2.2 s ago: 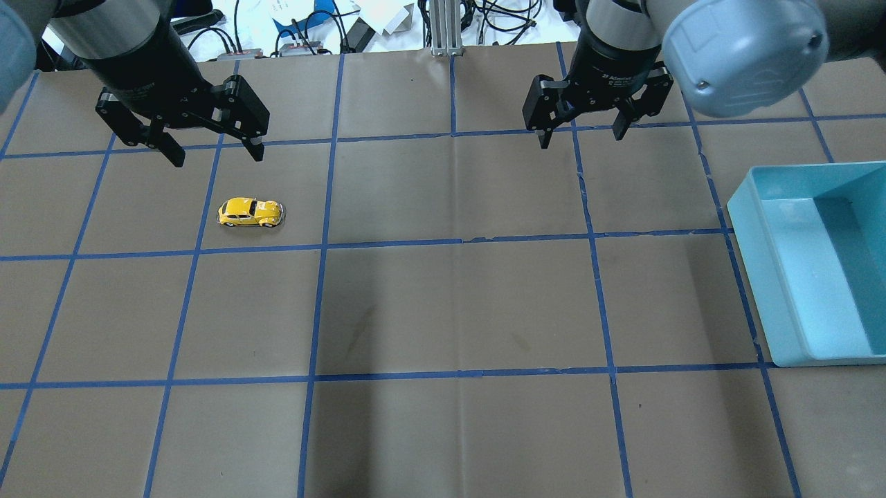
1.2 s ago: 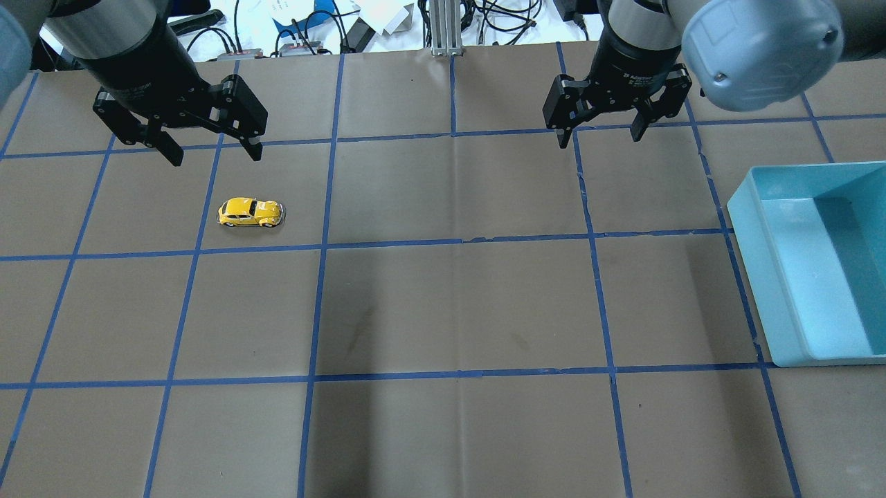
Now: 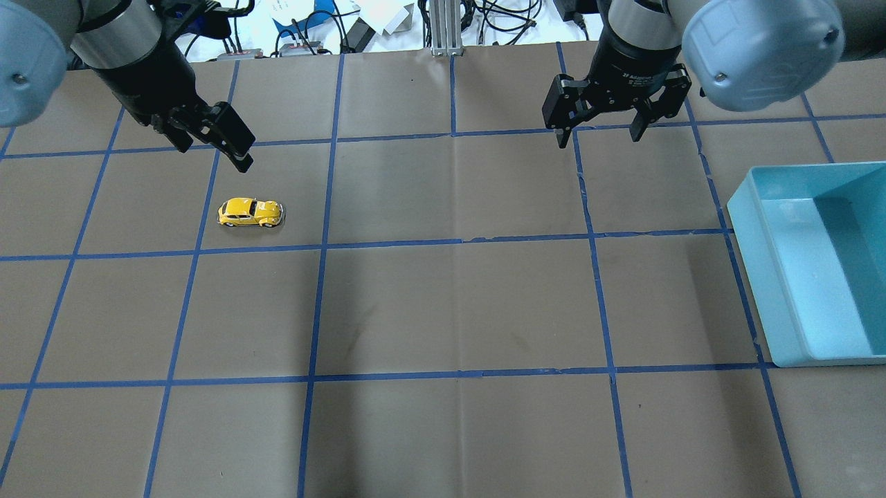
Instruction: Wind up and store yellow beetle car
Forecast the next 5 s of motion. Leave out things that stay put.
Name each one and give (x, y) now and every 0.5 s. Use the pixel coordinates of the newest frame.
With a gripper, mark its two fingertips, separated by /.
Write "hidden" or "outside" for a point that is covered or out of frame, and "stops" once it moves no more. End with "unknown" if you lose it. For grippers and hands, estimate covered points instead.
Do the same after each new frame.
yellow beetle toy car: (251, 212) (251, 212) (251, 212) (251, 212) (251, 212) (251, 212) (251, 212) (251, 213) (263, 205) (287, 191) (298, 199)
robot's left gripper: (190, 148)/(245, 166) (178, 131)/(214, 166) (177, 139)/(189, 183) (212, 173)/(211, 217) (234, 177)/(228, 219) (239, 183)/(231, 224) (243, 190)/(236, 228) (245, 196)/(239, 223) (246, 188)/(243, 208) (281, 174)/(277, 194) (294, 183)/(289, 202)
robot's right gripper: (563, 142)/(630, 136) (563, 142)/(630, 137) (531, 150)/(598, 141) (534, 150)/(600, 140) (560, 143)/(626, 136) stops

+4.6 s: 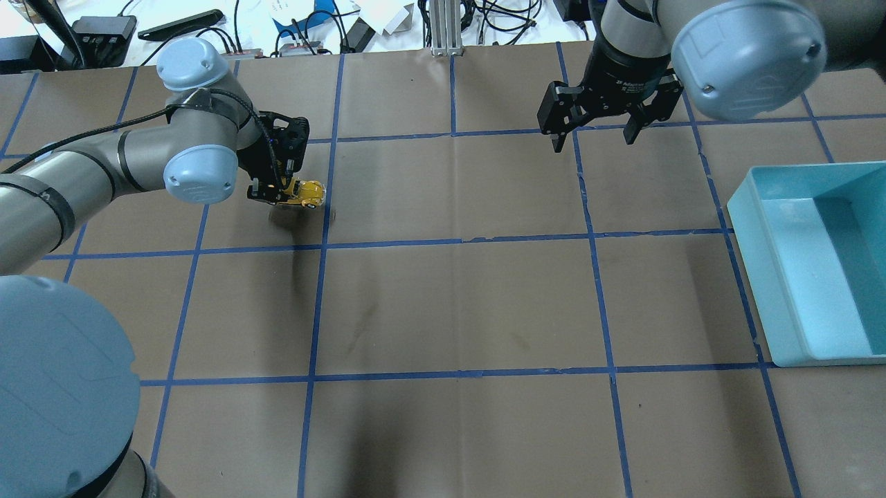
yellow beetle toy car: (293, 194) (300, 201) (299, 203) (297, 203) (292, 203) (285, 203) (279, 203) (273, 203) (261, 204) stops
robot's left gripper: (287, 177)/(283, 197) (294, 184)/(290, 204) (295, 188)/(291, 207) (294, 189)/(289, 208) (288, 189)/(283, 208) (281, 189)/(276, 208) (272, 189)/(267, 208) (267, 189)/(263, 208) (255, 190)/(251, 209) stops

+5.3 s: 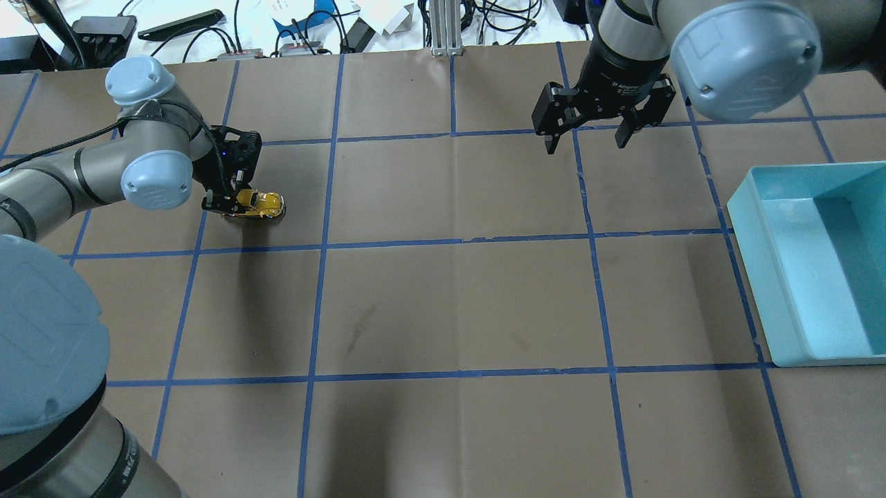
yellow beetle toy car: (252, 205) (249, 205) (248, 205) (262, 205) (285, 205) (308, 206) (339, 207) (372, 208) (403, 209) (428, 210) (442, 210)
robot's left gripper: (247, 191)/(242, 209) (244, 191)/(239, 210) (241, 188)/(235, 214) (224, 162)/(217, 203) (211, 142)/(220, 185) (198, 137)/(244, 166) (200, 137)/(264, 144) stops

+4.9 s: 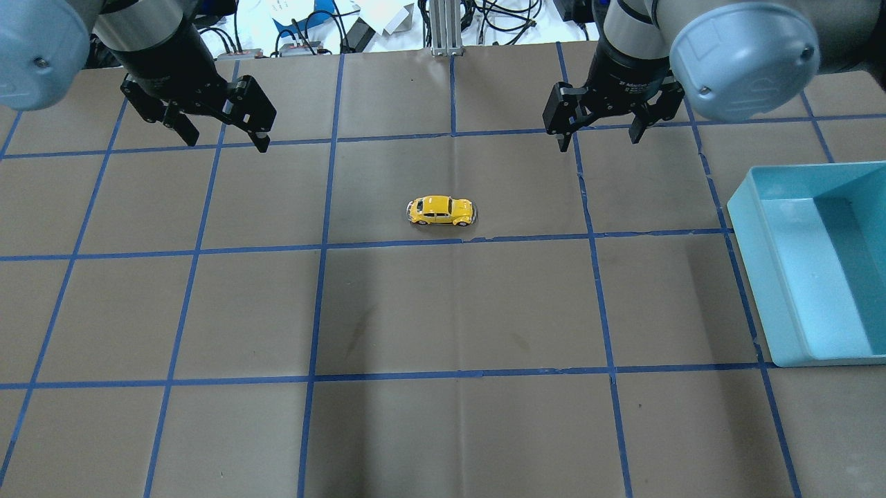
robot's right gripper: (564, 145)/(630, 138) (565, 146)/(630, 139) (563, 145)/(629, 139) (553, 145)/(617, 136) (485, 152)/(539, 127) (430, 186)/(470, 152) (421, 223)/(451, 186) (418, 231)/(441, 193) (429, 222)/(441, 180) stops

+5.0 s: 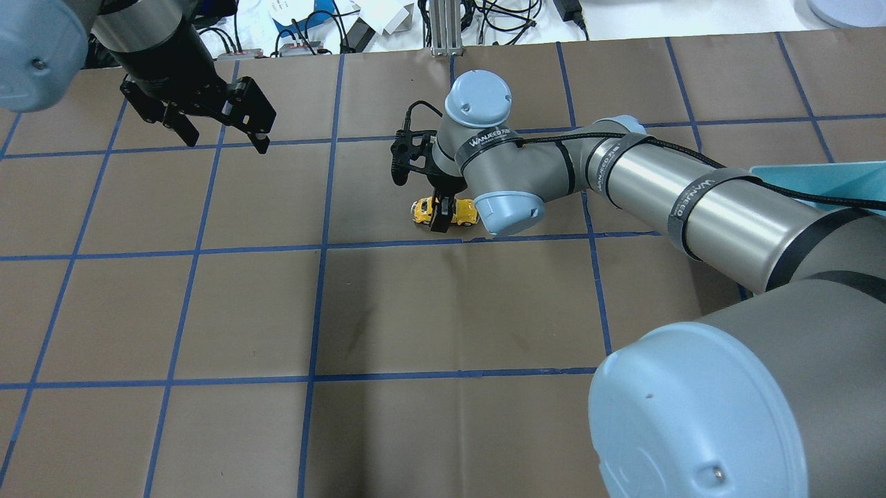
yellow beetle toy car: (444, 210) (444, 210) (444, 214) (465, 200) (528, 181) (620, 165) (749, 166) (842, 172) (856, 212) (856, 251) (845, 269)
robot's right gripper: (434, 224)/(439, 181) (437, 231)/(443, 190) (440, 226)/(444, 198) (448, 213)/(452, 192) (515, 177)/(524, 157) (604, 161)/(620, 145) (734, 160)/(757, 149) (836, 165)/(864, 156) (847, 203)/(878, 196) (843, 244)/(874, 240) (831, 262)/(861, 258)

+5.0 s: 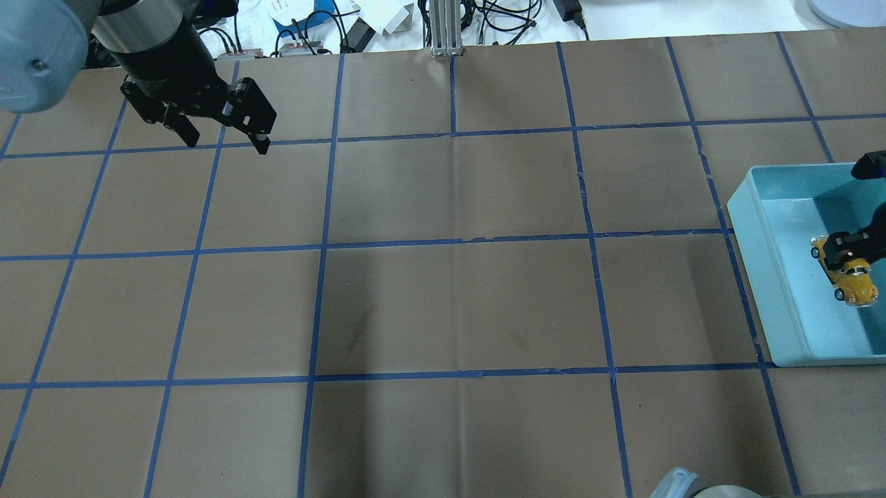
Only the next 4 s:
yellow beetle toy car: (844, 271) (841, 278) (821, 298) (815, 305) stops
robot's right gripper: (831, 263)/(861, 260) (831, 269)/(860, 267) (824, 263)/(883, 260) (833, 231)/outside (808, 188)/(874, 184) (706, 161)/(771, 159) (599, 158)/(664, 159) (581, 169)/(647, 172) (589, 186)/(659, 188)

